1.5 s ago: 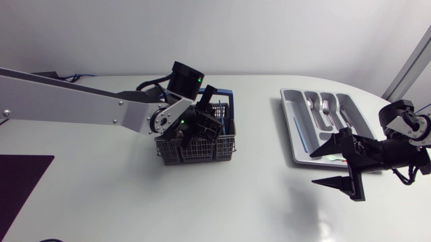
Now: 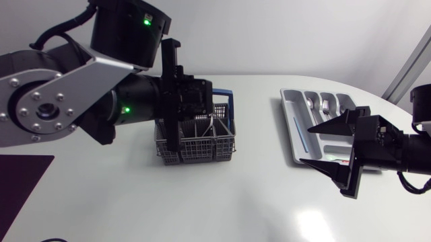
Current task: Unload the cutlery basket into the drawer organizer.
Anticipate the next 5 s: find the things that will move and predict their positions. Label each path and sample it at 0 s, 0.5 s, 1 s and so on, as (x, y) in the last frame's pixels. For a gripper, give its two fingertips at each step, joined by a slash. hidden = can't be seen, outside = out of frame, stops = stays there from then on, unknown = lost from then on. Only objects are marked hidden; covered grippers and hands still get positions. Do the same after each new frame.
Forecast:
small metal spoon: hidden hidden hidden (254, 137) (254, 137) (265, 147) (309, 154) (337, 153) (345, 157) stops
robot's left gripper: (205, 97)/(205, 97) (234, 110)/(234, 110) (239, 121)/(239, 121) (235, 127)/(235, 127) (234, 126)/(234, 126) (229, 105)/(229, 105) (213, 106)/(213, 106) (200, 102)/(225, 116) (198, 108)/(222, 123) (200, 109)/(223, 123) (206, 114)/(220, 122)
robot's right gripper: (298, 162)/(307, 132) (267, 158)/(281, 129) (252, 144)/(264, 125) (250, 138)/(255, 130) (250, 135)/(251, 134) (256, 149)/(256, 149) (305, 154)/(305, 154) (340, 151)/(340, 151) (341, 162)/(341, 156) (346, 162)/(348, 146) (340, 168)/(343, 149)

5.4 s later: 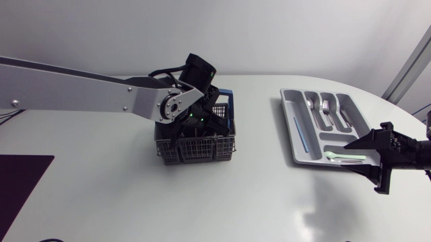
white plastic spoon: hidden hidden (210, 102) (226, 112) (244, 137) (254, 149) (255, 153) (259, 155) (287, 154) (335, 145) (356, 147)
robot's left gripper: (209, 118)/(217, 123) (212, 124)/(213, 124) (214, 101)/(215, 102) (232, 103)/(232, 103) (250, 128)/(251, 129) (261, 138)/(261, 139) (261, 142)/(261, 142) (256, 138)/(261, 144) (214, 90)/(230, 103) (181, 95)/(199, 110) (172, 99)/(189, 114)
robot's right gripper: (339, 168)/(342, 149) (336, 171)/(339, 151) (334, 167)/(337, 146) (313, 156)/(319, 133) (273, 167)/(276, 138) (255, 171)/(257, 149) (250, 162)/(251, 152) (250, 160)/(250, 159) (284, 156)/(284, 155) (340, 145)/(340, 145) (355, 150)/(355, 150)

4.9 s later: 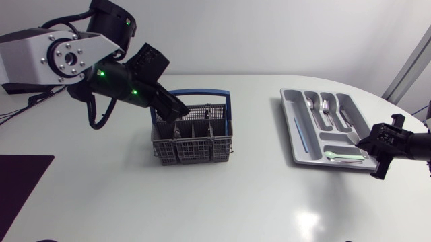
white plastic spoon: (358, 145) (345, 159) stops
small metal spoon: (176, 137) (176, 137) (176, 137) (176, 137) (176, 137) (176, 137) (176, 137) (176, 137) (180, 124) (200, 110) (280, 127)
robot's left gripper: (173, 97)/(191, 112) (168, 105)/(184, 121) (167, 113)/(182, 128) (164, 111)/(172, 134) (163, 131)/(167, 155) (161, 134)/(166, 157) (160, 138)/(166, 160) (161, 136)/(166, 159) (161, 138)/(167, 160) (165, 138)/(172, 162) (169, 141)/(176, 164)
robot's right gripper: (354, 147)/(354, 147) (344, 161)/(346, 155) (344, 163)/(353, 144) (320, 160)/(332, 141) (246, 136)/(262, 120) (193, 133)/(212, 122) (176, 133)/(189, 126) (175, 136)/(181, 133) (175, 128)/(175, 128) (194, 96)/(194, 96) (281, 125)/(281, 125)

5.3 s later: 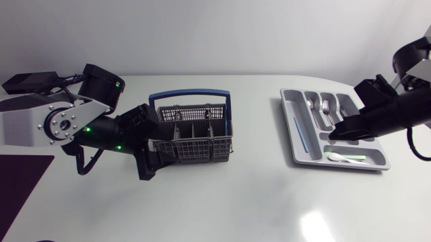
small metal spoon: (336, 143) (353, 149) (356, 159) stops
blue chopstick: (226, 121) (226, 121) (226, 121) (226, 121) (226, 121) (226, 121) (225, 123) (222, 126) (221, 122) (245, 95) (287, 92)
robot's left gripper: (173, 138)/(180, 162) (174, 136)/(182, 159) (175, 133)/(184, 156) (168, 127)/(178, 148) (165, 123)/(176, 145) (173, 130)/(183, 152) (173, 130)/(183, 152) (173, 130)/(183, 153) (175, 132)/(184, 155) (174, 133)/(183, 157) (166, 128)/(176, 151)
robot's right gripper: (329, 139)/(329, 139) (350, 148)/(351, 148) (341, 154)/(353, 152) (314, 126)/(331, 123) (259, 96)/(270, 96) (228, 99)/(237, 99) (222, 106)/(228, 106) (219, 111)/(220, 111) (220, 100)/(220, 100) (245, 47)/(245, 47) (303, 65)/(303, 65)

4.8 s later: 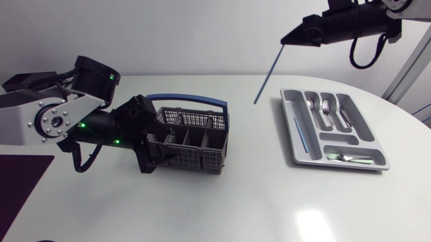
gray cutlery basket with blue handle: (187, 136) (187, 136) (187, 136) (187, 136) (188, 136) (205, 134) stops
blue chopstick: (269, 73) (313, 120) (310, 135) (305, 135) stops
robot's left gripper: (171, 131)/(181, 155) (159, 124)/(170, 147) (142, 120)/(155, 142) (118, 116)/(133, 133) (135, 130)/(148, 145) (155, 131)/(166, 150) (155, 129)/(167, 146) (148, 125)/(161, 143) (114, 108)/(134, 126) (92, 112)/(119, 133) (73, 122)/(106, 140)
robot's right gripper: (281, 44)/(281, 44) (318, 94)/(318, 94) (303, 113)/(303, 113) (296, 105)/(309, 104) (253, 132)/(267, 126) (247, 142)/(262, 135) (243, 143)/(258, 135) (247, 143)/(266, 132) (278, 126)/(304, 114) (300, 134)/(331, 119) (331, 141)/(371, 128)

